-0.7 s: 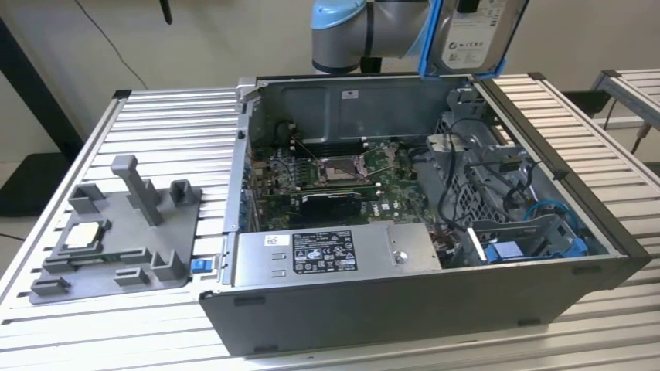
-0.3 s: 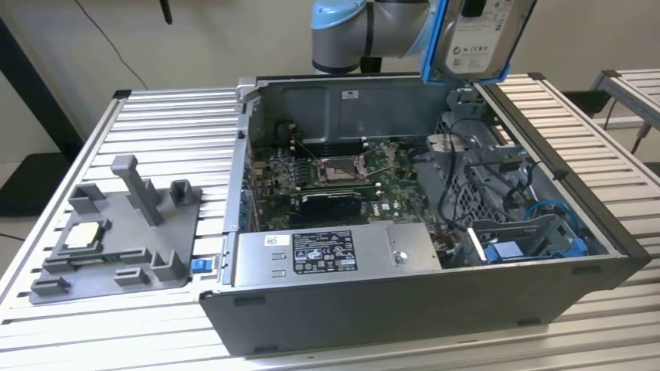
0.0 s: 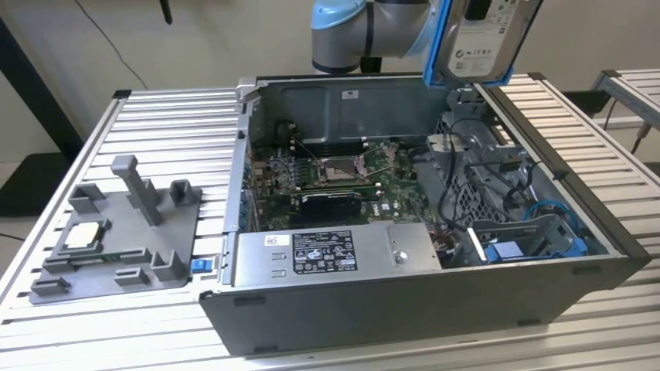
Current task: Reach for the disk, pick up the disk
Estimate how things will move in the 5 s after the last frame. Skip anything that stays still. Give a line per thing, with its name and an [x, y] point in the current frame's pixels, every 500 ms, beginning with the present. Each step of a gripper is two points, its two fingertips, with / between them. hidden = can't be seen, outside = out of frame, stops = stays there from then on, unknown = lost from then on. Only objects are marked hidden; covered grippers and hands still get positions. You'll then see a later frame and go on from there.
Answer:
hard disk in blue caddy: [485, 27] [492, 33] [500, 40] [508, 46] [517, 54] [526, 61] [535, 69] [544, 78] [554, 87] [562, 96] [570, 104]
gripper: [471, 22]/[471, 22] [477, 29]/[477, 29] [484, 35]/[484, 35] [492, 42]/[492, 42] [500, 50]/[500, 50] [509, 58]/[509, 58] [518, 67]/[518, 67] [529, 77]/[529, 77] [540, 87]/[540, 87] [550, 97]/[550, 97] [558, 106]/[558, 106]

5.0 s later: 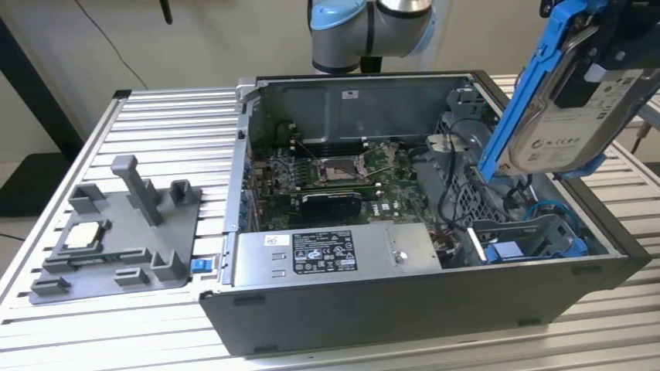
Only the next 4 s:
hard disk in blue caddy: [570, 104] [572, 105] [575, 110] [581, 118] [588, 127] [594, 135] [590, 142] [587, 148] [585, 153]
gripper: [558, 106]/[558, 106] [560, 107]/[560, 107] [561, 110]/[561, 110] [568, 118]/[568, 118] [577, 126]/[577, 126] [580, 140]/[580, 140] [577, 149]/[577, 149] [573, 154]/[573, 154] [572, 157]/[572, 157]

